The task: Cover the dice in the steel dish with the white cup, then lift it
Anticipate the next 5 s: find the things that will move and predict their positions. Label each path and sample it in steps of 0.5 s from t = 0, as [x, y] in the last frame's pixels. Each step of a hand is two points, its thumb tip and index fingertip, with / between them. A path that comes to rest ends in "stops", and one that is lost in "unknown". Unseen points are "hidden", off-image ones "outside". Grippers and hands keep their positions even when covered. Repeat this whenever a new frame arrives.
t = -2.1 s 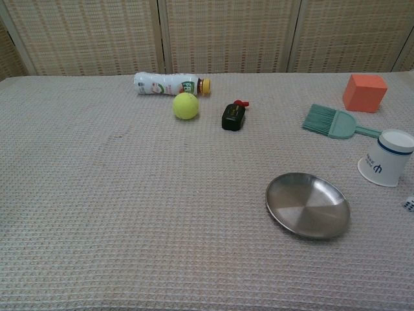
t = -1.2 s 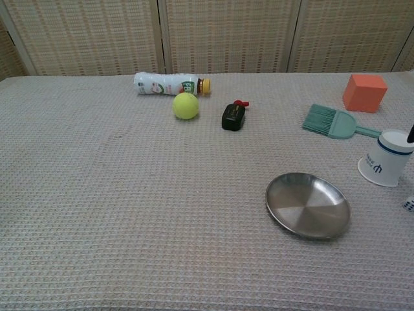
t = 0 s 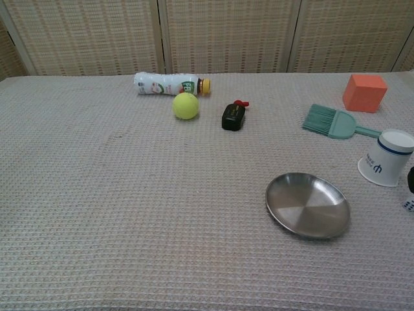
white dice: [411, 204] [410, 205] [413, 206] [413, 206] hidden [371, 181] [355, 195] [329, 217] [323, 221] stops
black and silver robot hand: [413, 212]/[412, 192] [413, 214]/[406, 197] [413, 215]/[402, 198] [413, 213]/[406, 199] [413, 213]/[412, 199] [390, 199]/[387, 184] [371, 188]/[357, 166] [364, 185]/[338, 151] [396, 171]/[362, 132] [409, 167]/[377, 133] [403, 166]/[376, 135]

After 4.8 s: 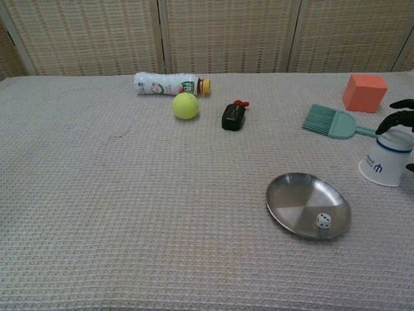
white paper cup: [386, 158] [388, 159] [392, 157] [389, 156] [356, 163] [326, 178] [316, 185] [309, 189] [314, 180] [327, 197] [321, 194]
black and silver robot hand: [406, 167]/[376, 133] [398, 165]/[375, 137] [396, 164]/[382, 145] [387, 162]/[381, 147] [353, 165]/[349, 150] [324, 178]/[318, 163] [314, 185]/[308, 170] [306, 188]/[300, 174] [311, 179]/[305, 165] [322, 197]/[314, 183] [310, 197]/[305, 185]

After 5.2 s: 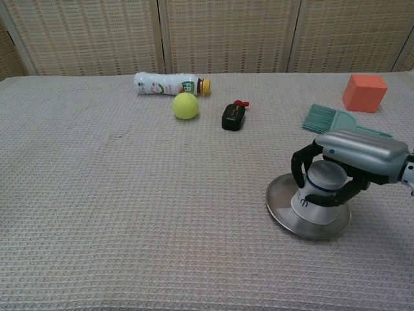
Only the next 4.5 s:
white paper cup: [319, 193] [320, 193] [326, 187] [333, 178] [334, 176] [323, 191] [334, 174] [375, 152] [398, 166] [401, 167]
round steel dish: [309, 205] [312, 201] [316, 199] [320, 197] stops
black and silver robot hand: [305, 198]/[301, 187] [304, 195]/[304, 185] [308, 191]/[311, 181] [314, 183]/[318, 174] [314, 180]/[320, 172] [303, 187]/[310, 179] [314, 176]/[320, 168] [351, 155]/[359, 147] [379, 168]/[375, 154] [408, 161]/[383, 123]

